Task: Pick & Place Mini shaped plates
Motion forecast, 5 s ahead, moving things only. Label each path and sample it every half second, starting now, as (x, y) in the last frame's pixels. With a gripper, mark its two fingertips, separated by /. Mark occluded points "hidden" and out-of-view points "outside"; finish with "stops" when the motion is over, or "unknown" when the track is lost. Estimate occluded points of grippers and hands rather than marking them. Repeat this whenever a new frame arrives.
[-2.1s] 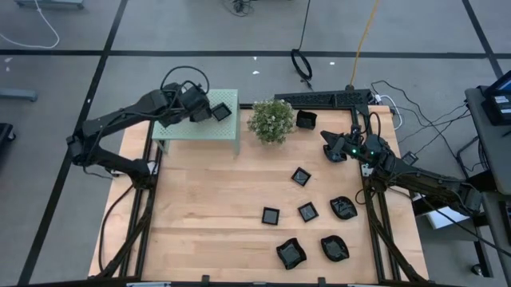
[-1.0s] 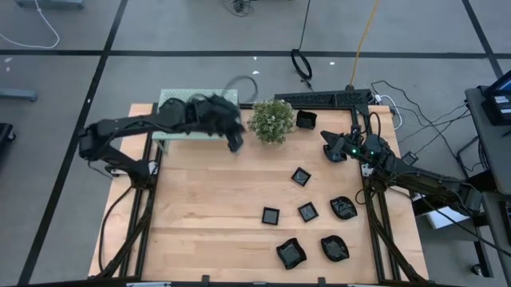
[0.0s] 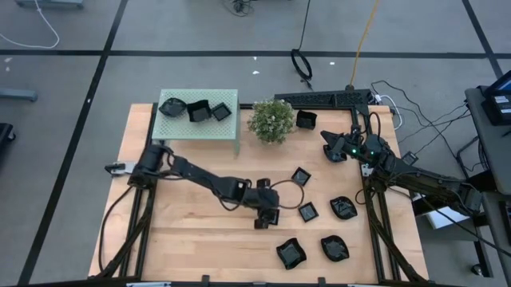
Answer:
black square mini plate: (271, 216) (270, 215) (273, 196) (263, 136) (233, 111) (227, 110) (221, 109) stops
robot's left gripper: (277, 206)/(276, 211) (271, 205)/(271, 209) (279, 193)/(279, 194) (257, 124)/(258, 125) (229, 102)/(230, 102) (221, 100)/(221, 100) (219, 101)/(220, 102) (221, 90)/(225, 94) (225, 67)/(230, 72) (227, 51)/(231, 57) (227, 53)/(231, 58)
robot's right gripper: (323, 130)/(324, 130) (323, 130)/(324, 130) (323, 130)/(324, 130) (323, 130)/(324, 130) (323, 130)/(324, 130) (323, 130)/(324, 130) (323, 130)/(324, 130) (323, 130)/(324, 130) (323, 130)/(324, 130) (340, 113)/(341, 114) (345, 108)/(348, 107)

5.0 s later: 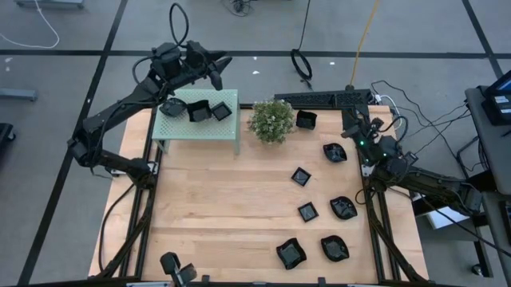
black leaf-shaped mini plate: (335, 152) (335, 152) (335, 152) (335, 152) (335, 152) (335, 152) (337, 147) (326, 132) (287, 112) (254, 114) (244, 134)
robot's left gripper: (227, 52)/(231, 58) (227, 54)/(231, 59) (227, 54)/(231, 59) (227, 59)/(231, 64) (227, 60)/(231, 65) (227, 60)/(231, 65) (227, 61)/(231, 66) (227, 64)/(231, 69) (225, 63)/(229, 67) (213, 61)/(217, 66) (214, 79)/(217, 85)
robot's right gripper: (345, 108)/(347, 108) (338, 103)/(343, 101) (333, 138)/(338, 136) (325, 155)/(331, 152) (319, 151)/(326, 146) (322, 153)/(327, 150) (328, 150)/(328, 150) (327, 123)/(327, 123) (283, 98)/(283, 98) (249, 120)/(249, 120) (244, 131)/(244, 131)

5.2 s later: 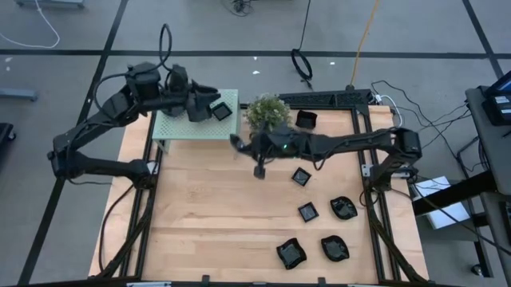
black leaf-shaped mini plate: (239, 143) (230, 165) (235, 172) (236, 174) (236, 177) stops
robot's left gripper: (219, 91)/(220, 96) (225, 127)/(223, 132) (225, 137)/(223, 143) stops
robot's right gripper: (239, 148)/(239, 148) (229, 173)/(229, 173) (234, 178)/(234, 178) (236, 178)/(236, 178) (234, 179)/(235, 173) (275, 176)/(277, 170) (292, 181)/(296, 177) (292, 183)/(295, 178) (291, 180)/(294, 175) (291, 194)/(292, 188) (287, 186)/(289, 180)

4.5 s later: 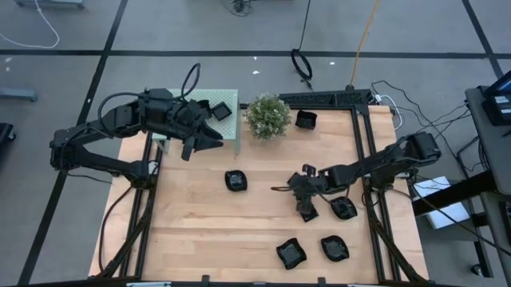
black square mini plate: (296, 181) (295, 180) (294, 179) (282, 175) (265, 171) (257, 169) stops
black square mini plate: (308, 211) (308, 211) (308, 211) (308, 211) (308, 211) (308, 211) (308, 211) (308, 211) (308, 211) (301, 205) (294, 199)
robot's right gripper: (291, 194)/(292, 188) (287, 186)/(289, 180) (288, 185)/(289, 180) (280, 180)/(280, 180) (256, 174)/(256, 174) (249, 171)/(250, 167) (285, 188)/(288, 183) (294, 214)/(298, 210) (297, 215)/(301, 209) (283, 202)/(285, 194) (285, 211)/(286, 203)

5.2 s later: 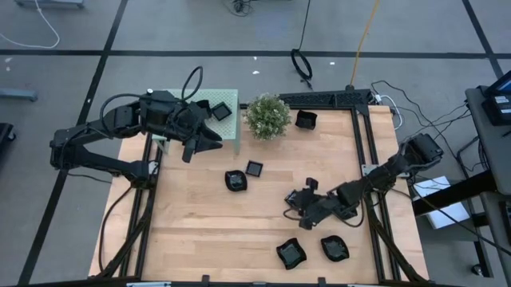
black leaf-shaped mini plate: (236, 180) (236, 180) (236, 180) (236, 180) (226, 182) stops
black square mini plate: (294, 199) (293, 197) (287, 194) (267, 180) (250, 180) stops
black leaf-shaped mini plate: (343, 207) (343, 207) (343, 207) (343, 207) (343, 207) (343, 207) (343, 207) (342, 208) (329, 199) (313, 188) (304, 185)
robot's right gripper: (289, 206)/(291, 199) (287, 208)/(288, 200) (282, 200)/(282, 199) (263, 184)/(263, 183) (241, 184)/(241, 183) (244, 188)/(245, 182) (302, 200)/(303, 194) (327, 213)/(332, 212) (325, 211)/(330, 209) (289, 189)/(292, 185) (288, 194)/(288, 190)

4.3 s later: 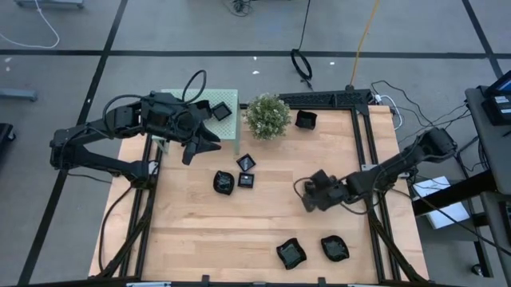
black leaf-shaped mini plate: (224, 183) (224, 183) (224, 183) (224, 183) (224, 183) (224, 183) (216, 186) stops
black square mini plate: (246, 180) (246, 180) (246, 180) (246, 180) (246, 180) (246, 180) (236, 184) (232, 186) stops
black leaf-shaped mini plate: (316, 190) (307, 187) (298, 183) (289, 180) (289, 176) (270, 177) (256, 176) (252, 179) stops
robot's left gripper: (222, 140)/(221, 147) (221, 141)/(221, 147) (221, 141)/(221, 147) (222, 133)/(222, 140) (222, 131)/(222, 139) (222, 131)/(222, 138) (222, 131)/(223, 138) (222, 131)/(223, 138) (222, 131)/(223, 138) (223, 129)/(224, 137) (222, 107)/(225, 114)
robot's right gripper: (302, 194)/(306, 191) (290, 199)/(290, 195) (287, 192)/(287, 187) (288, 191)/(288, 184) (288, 184)/(288, 184) (268, 183)/(268, 183) (248, 184)/(248, 184) (252, 182)/(252, 181) (255, 183)/(256, 176) (280, 148)/(281, 142) (307, 123)/(312, 117)

